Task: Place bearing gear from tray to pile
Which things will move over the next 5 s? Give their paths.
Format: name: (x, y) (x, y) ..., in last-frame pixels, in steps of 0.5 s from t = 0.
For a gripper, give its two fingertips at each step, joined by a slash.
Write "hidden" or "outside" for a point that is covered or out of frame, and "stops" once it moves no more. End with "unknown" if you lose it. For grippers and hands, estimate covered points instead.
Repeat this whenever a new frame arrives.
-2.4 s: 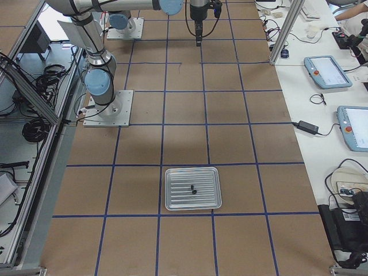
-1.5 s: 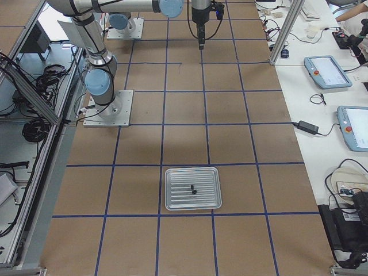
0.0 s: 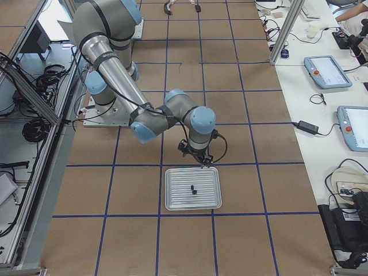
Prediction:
small black bearing gear: (192, 187) (192, 187) (192, 187) hidden hidden (195, 187) (198, 172) (203, 145) (204, 114) (203, 81) (204, 64)
robot's right gripper: (185, 154)/(202, 165) (188, 180)/(206, 184) (190, 188)/(207, 187) (192, 189)/(204, 188) (194, 189)/(200, 189) (195, 189)/(199, 189) (198, 181)/(202, 181) (201, 147)/(205, 147) (199, 106)/(204, 108) (200, 74)/(204, 75) (200, 55)/(203, 57)

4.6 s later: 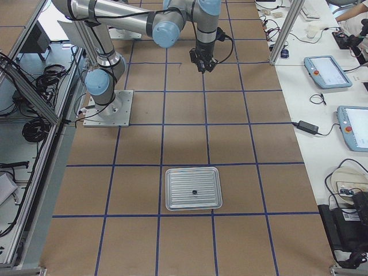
small black bearing gear: (203, 72) (204, 61) (205, 49) (208, 52) (212, 64) (214, 63) hidden hidden hidden (214, 63) (214, 63)
robot's left gripper: outside outside outside outside outside/(196, 2) (204, 1)/(205, 9) (214, 18)/(215, 26) (214, 39)/(215, 47) (215, 47)/(217, 56) (215, 53)/(217, 61) (213, 57)/(215, 65)
robot's right gripper: (200, 68)/(203, 70) (202, 52)/(204, 54) (203, 45)/(205, 47) (206, 44)/(207, 47) (205, 44)/(207, 47) (205, 48)/(209, 52) (203, 69)/(211, 73) (199, 101)/(208, 106) (202, 142)/(213, 145) (198, 175)/(209, 178) (195, 183)/(209, 185)

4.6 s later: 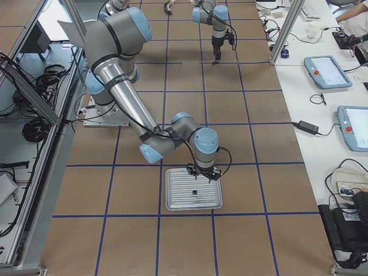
small black bearing gear: (214, 63) (214, 63) (214, 62) (214, 61) (214, 39) (213, 18) hidden hidden hidden hidden hidden
small black bearing gear: (194, 192) (194, 192) (194, 192) (194, 192) (194, 192) (194, 192) (196, 169) (198, 141) (200, 108) (202, 74) (203, 49)
robot's left gripper: (215, 54)/(216, 62) (213, 58)/(214, 65) (212, 61)/(213, 64) (214, 60)/(214, 62) (217, 44)/(217, 45) (213, 17)/(213, 19) (201, 0)/(201, 1) outside outside outside outside
robot's right gripper: (197, 178)/(209, 181) (195, 184)/(209, 186) (192, 188)/(206, 190) (188, 189)/(204, 192) (187, 191)/(201, 193) (191, 192)/(197, 193) (192, 173)/(197, 175) (193, 122)/(198, 124) (196, 80)/(200, 82) (200, 54)/(202, 56) (202, 47)/(203, 49)

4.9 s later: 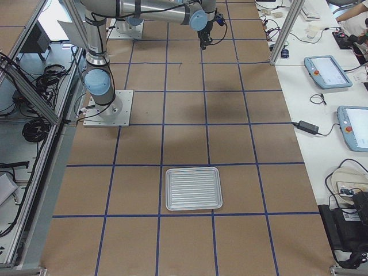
small black bearing gear: (204, 48) (203, 53) (202, 57) (201, 59) (201, 59) (201, 59) (201, 59) (201, 58) (200, 58) (195, 55) (192, 54)
robot's left gripper: outside outside/(193, 1) (204, 0)/(203, 7) (209, 11)/(208, 19) (210, 29)/(205, 37) (206, 44)/(200, 52) (206, 51)/(199, 58) (205, 54)/(199, 60) (202, 57)/(201, 59) (205, 51)/(205, 51) (204, 43)/(203, 43)
robot's right gripper: (201, 47)/(203, 49) (201, 48)/(202, 50) (202, 42)/(205, 50) (199, 37)/(199, 48) (196, 36)/(195, 48) (197, 36)/(196, 48) (195, 39)/(194, 50) (197, 38)/(195, 49) (200, 25)/(197, 34) (198, 20)/(196, 30) (201, 22)/(199, 32)

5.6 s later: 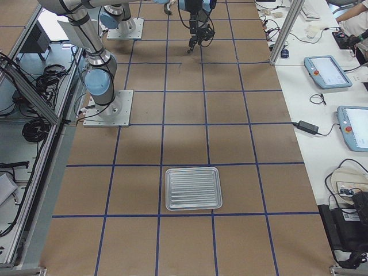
small black bearing gear: (189, 52) (188, 52) (187, 52) (188, 52) (190, 50) (190, 43) (188, 27) (186, 11) (186, 5) stops
robot's left gripper: (198, 44)/(191, 50) (196, 46)/(188, 52) (194, 46)/(187, 52) (192, 48)/(187, 52) (190, 50)/(189, 51) (196, 41)/(195, 42) (203, 11)/(202, 12) outside outside outside/(189, 1) outside/(186, 1)
robot's right gripper: (195, 30)/(193, 42) (192, 35)/(190, 46) (191, 35)/(189, 46) (190, 33)/(188, 44) (191, 34)/(189, 45) (176, 40)/(175, 50) (177, 43)/(177, 53) (170, 38)/(169, 48) (165, 40)/(164, 50) stops

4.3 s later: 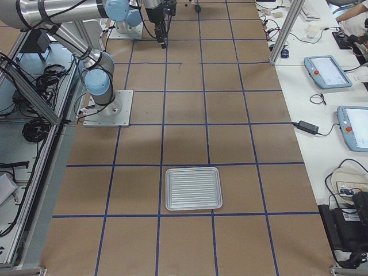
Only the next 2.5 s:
robot's left gripper: outside/(190, 1) outside/(187, 1) outside/(187, 0) outside outside outside
robot's right gripper: (166, 38)/(165, 48) (165, 40)/(164, 50) (166, 42)/(165, 51) (168, 45)/(167, 55) (166, 49)/(165, 59) (167, 50)/(165, 60)

